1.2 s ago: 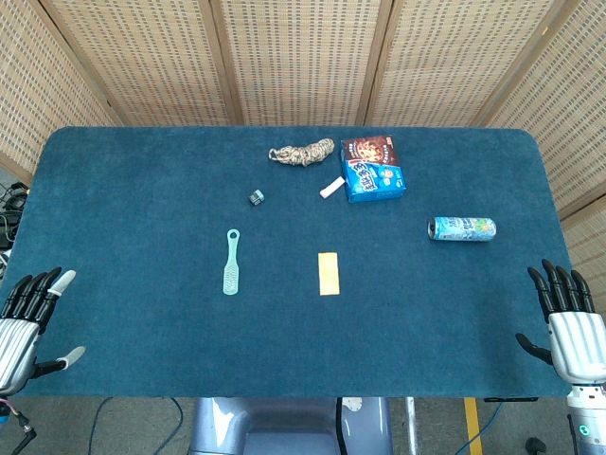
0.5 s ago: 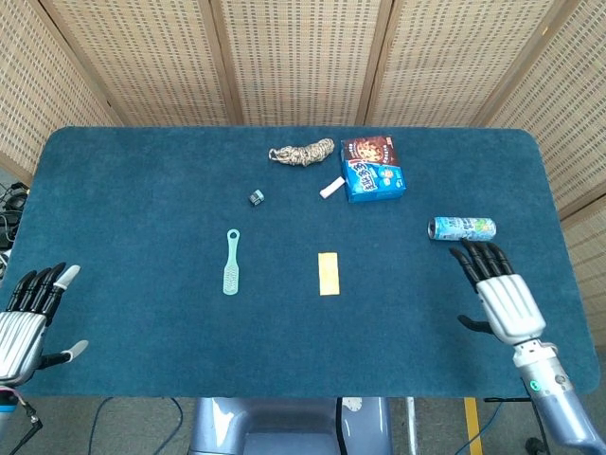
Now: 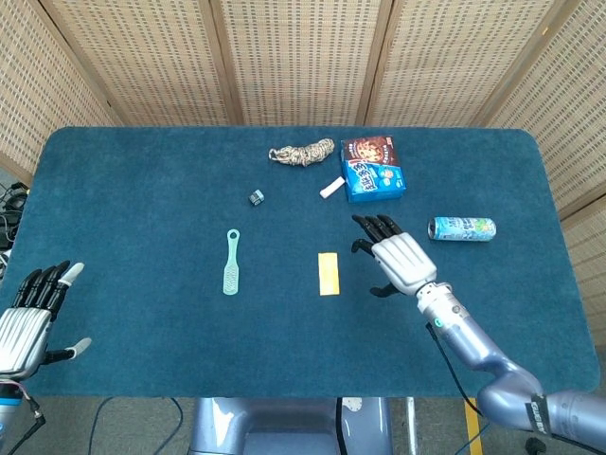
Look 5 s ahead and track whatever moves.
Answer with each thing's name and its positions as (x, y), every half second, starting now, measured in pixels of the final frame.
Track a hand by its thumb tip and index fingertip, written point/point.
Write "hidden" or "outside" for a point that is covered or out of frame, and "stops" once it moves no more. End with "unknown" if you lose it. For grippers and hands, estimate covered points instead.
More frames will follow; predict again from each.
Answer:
right robot hand: (371, 291)/(353, 250) (341, 289)/(325, 258) (332, 294)/(316, 267) (330, 297)/(315, 273) (328, 289)/(317, 266) (328, 292)/(317, 270) (329, 298)/(316, 275) (328, 296)/(316, 274) (327, 287)/(318, 268) (325, 283)/(320, 275) (324, 282)/(321, 276)

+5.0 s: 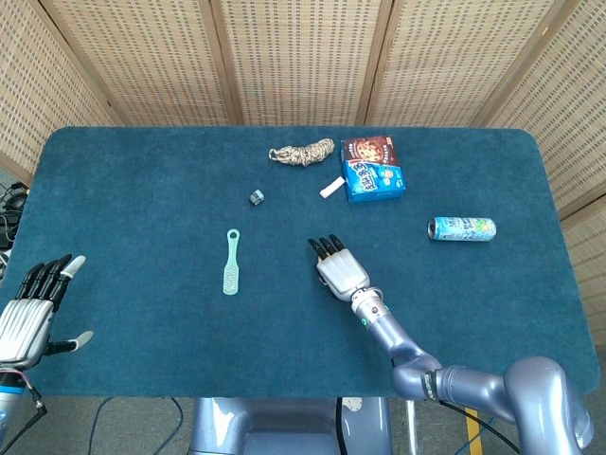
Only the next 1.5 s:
yellow tape strip: (329, 268) (340, 248) (348, 239) (315, 300)
right robot hand: (324, 282)/(321, 276) (347, 246)/(344, 238) (365, 242)/(364, 234) (337, 300)/(334, 295)

